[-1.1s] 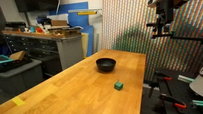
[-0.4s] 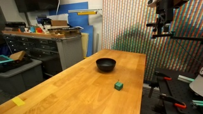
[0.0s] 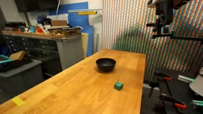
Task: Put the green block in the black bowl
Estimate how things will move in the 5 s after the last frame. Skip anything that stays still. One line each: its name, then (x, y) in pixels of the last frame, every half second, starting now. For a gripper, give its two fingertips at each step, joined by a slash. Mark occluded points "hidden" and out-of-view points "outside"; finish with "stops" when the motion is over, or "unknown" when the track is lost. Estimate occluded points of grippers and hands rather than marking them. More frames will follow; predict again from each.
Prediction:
green block: (119, 86) (119, 86) (119, 86) (119, 86) (119, 86) (119, 86) (118, 86) (118, 85) (118, 85) (115, 80) (111, 73)
gripper: (159, 35)/(165, 34) (150, 38)/(153, 38) (141, 50)/(140, 52) (131, 62)/(127, 67) (128, 71)/(122, 77) (124, 77)/(119, 85) (122, 80)/(116, 88) (119, 85)/(116, 88) (119, 84)/(116, 88) (116, 79)/(112, 82) (112, 72)/(109, 75)

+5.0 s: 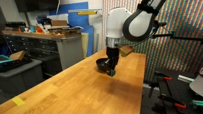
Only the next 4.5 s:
green block: (111, 73) (107, 64) (104, 59) (104, 60) (105, 62) (106, 65) stops
gripper: (112, 72)/(109, 75) (107, 63)/(103, 65) (105, 59)/(102, 60) (106, 59)/(102, 60) (105, 62)/(102, 63) (107, 64)/(104, 66) (107, 61)/(101, 64) (108, 58)/(102, 62) (111, 56)/(105, 60) (113, 50)/(107, 53)

